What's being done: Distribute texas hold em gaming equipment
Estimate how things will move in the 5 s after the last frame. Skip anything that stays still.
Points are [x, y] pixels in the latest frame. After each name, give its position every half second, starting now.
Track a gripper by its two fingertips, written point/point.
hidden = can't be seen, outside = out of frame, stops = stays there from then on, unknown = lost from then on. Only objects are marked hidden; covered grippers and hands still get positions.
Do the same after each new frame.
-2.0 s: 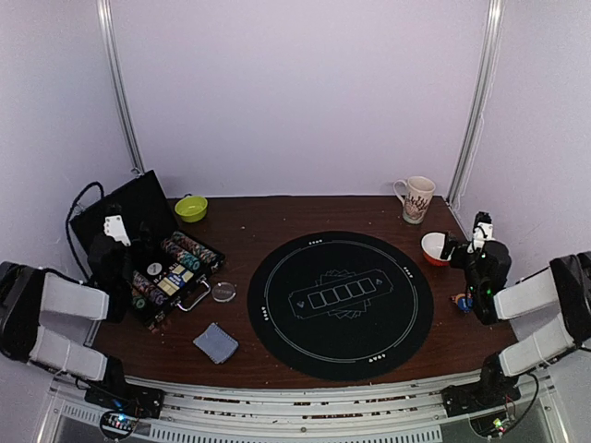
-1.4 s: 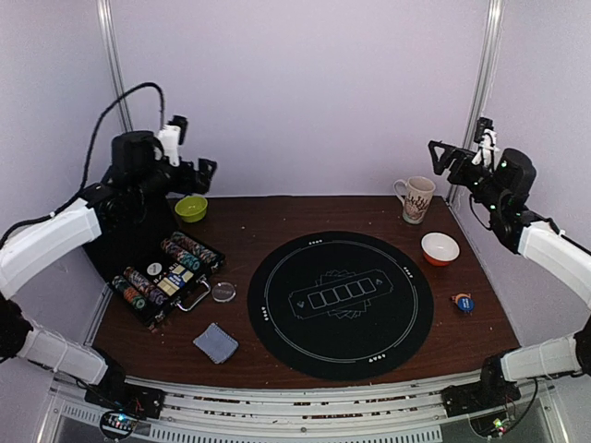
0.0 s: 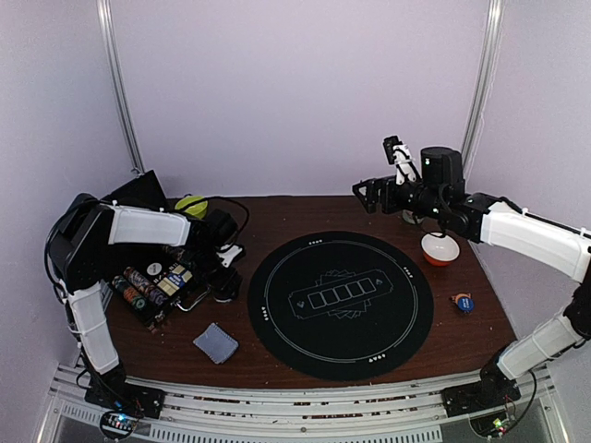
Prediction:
clear round dealer button: [223, 293] [223, 290] [222, 287] hidden hidden hidden [363, 355] stops
left gripper: [220, 298]/[235, 292] [218, 295]/[233, 290] [218, 294]/[234, 289] [273, 321]/[292, 315] [327, 348]/[351, 341] [351, 366]/[380, 359] [353, 358]/[383, 348] [305, 310]/[333, 294] [222, 270]/[242, 251] [207, 274]/[224, 258] [207, 274]/[224, 258]
right gripper: [368, 210]/[353, 187] [371, 208]/[355, 183] [374, 205]/[357, 179] [389, 206]/[377, 182] [405, 208]/[397, 184] [411, 209]/[405, 186] [431, 216]/[427, 195] [463, 248]/[451, 227] [485, 300]/[455, 277] [480, 306]/[452, 284] [476, 309]/[452, 291]

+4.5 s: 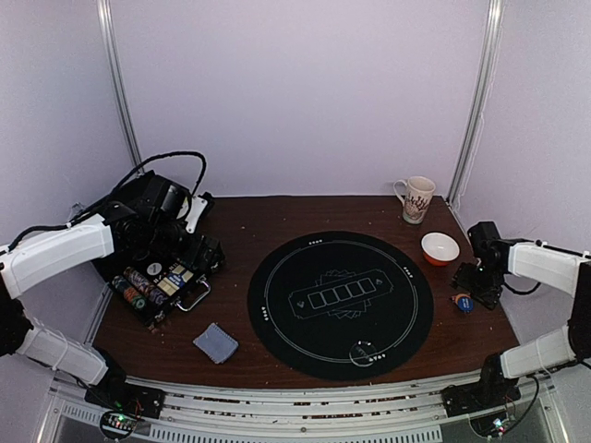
blue small blind button: [465, 304] [465, 304] [465, 304] [460, 306] [454, 308] [450, 309] [450, 309] [450, 310] [449, 312] [446, 317] [443, 321]
orange big blind button: [464, 302] [464, 302] [464, 302] [462, 303] [460, 305] [458, 306] [458, 306] [458, 306] hidden hidden [452, 312]
right gripper: [480, 305]/[452, 283] [476, 309]/[452, 290] [472, 312]/[452, 297] [472, 311]/[453, 297] [473, 309]/[454, 296] [471, 306]/[449, 294] [465, 305]/[438, 294] [463, 311]/[437, 299] [461, 317]/[437, 303] [461, 319]/[435, 306] [462, 321]/[434, 308]

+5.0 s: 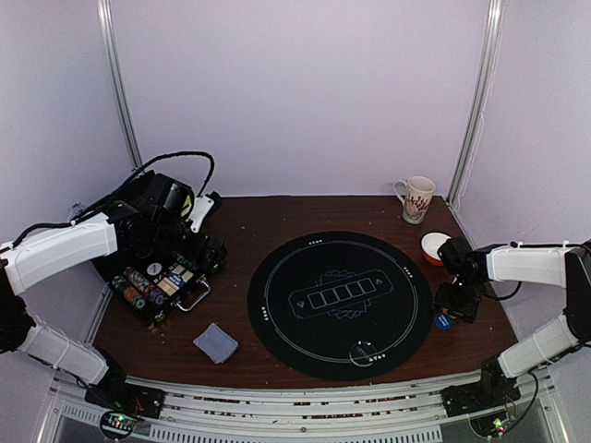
blue small blind button: [443, 321] [443, 322] [444, 322] [444, 323] [445, 316] [409, 298] [368, 285] hidden hidden [279, 339] [279, 339]
left gripper: [210, 271]/[226, 253] [210, 271]/[226, 253] [210, 271]/[226, 253] [210, 271]/[226, 253] [210, 271]/[226, 253] [206, 268]/[223, 250] [198, 264]/[214, 245] [193, 262]/[209, 244] [193, 262]/[209, 244] [193, 262]/[209, 244] [190, 257]/[204, 238]
right gripper: [462, 321]/[434, 308] [460, 323]/[433, 310] [459, 326]/[433, 312] [458, 327]/[434, 314] [458, 319]/[435, 308] [420, 299]/[402, 291] [333, 313]/[319, 302] [277, 345]/[262, 329] [267, 343]/[253, 327] [258, 342]/[243, 324] [280, 286]/[271, 264]

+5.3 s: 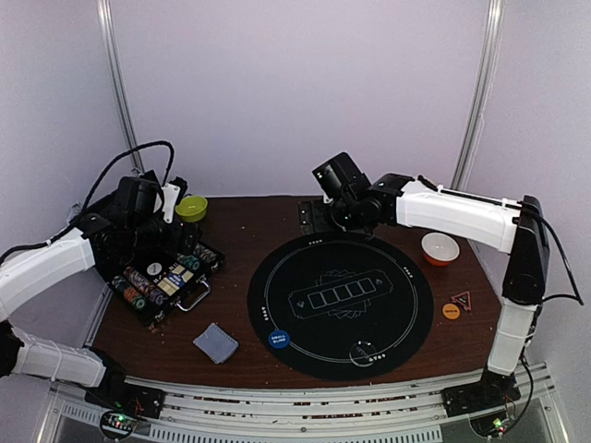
left gripper: [187, 253]/[199, 234] [182, 254]/[194, 234] [181, 254]/[193, 235] [180, 256]/[192, 236] [180, 256]/[192, 236] [180, 256]/[192, 236] [179, 254]/[191, 235] [178, 251]/[189, 231] stops
right gripper: [304, 234]/[301, 209] [385, 237]/[384, 210] [449, 292]/[441, 272] [468, 316]/[439, 304] [466, 314]/[440, 304] [464, 312]/[439, 302] [463, 312]/[438, 303] [462, 314]/[438, 304] [461, 316]/[438, 306] [460, 316]/[439, 306] [459, 309]/[438, 301]

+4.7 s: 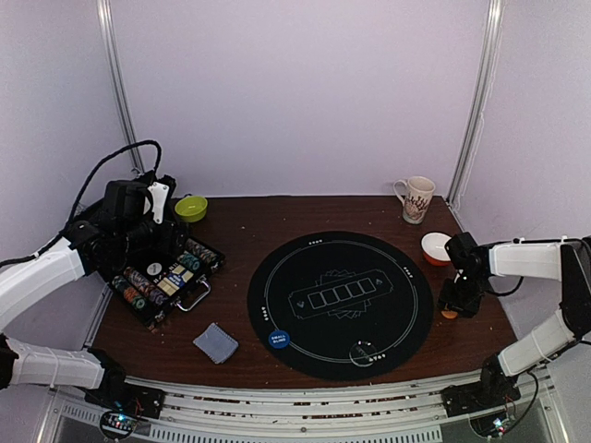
orange big blind button: [449, 311] [448, 303] [434, 291] [400, 276] [400, 277] [400, 277] [390, 274] [353, 270] [315, 268] [299, 266] [300, 259]
right gripper: [460, 316]/[440, 306] [459, 307]/[438, 298] [436, 290]/[415, 282] [391, 266]/[366, 258] [411, 275]/[384, 266] [412, 279]/[389, 272] [401, 273]/[380, 269] [365, 267]/[344, 265] [327, 266]/[306, 264] [310, 266]/[289, 263] [310, 261]/[288, 258]

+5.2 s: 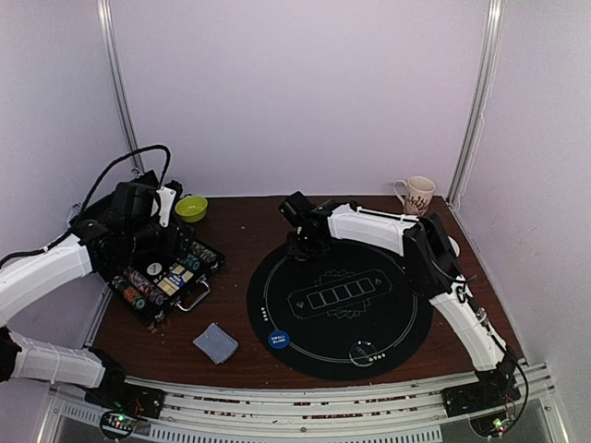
left gripper: [183, 258]/[195, 237] [182, 258]/[193, 237] [179, 258]/[188, 237] [176, 269]/[180, 246] [180, 273]/[185, 250] [187, 275]/[193, 253] [194, 273]/[202, 250] [192, 267]/[203, 247] [172, 263]/[184, 249] [160, 278]/[171, 269] [155, 285]/[166, 277]
right gripper: [311, 258]/[289, 255] [303, 244]/[283, 238] [342, 211]/[330, 193] [387, 211]/[377, 190] [389, 213]/[382, 191] [393, 229]/[388, 207] [393, 250]/[386, 228] [393, 259]/[384, 238] [392, 261]/[381, 241] stops

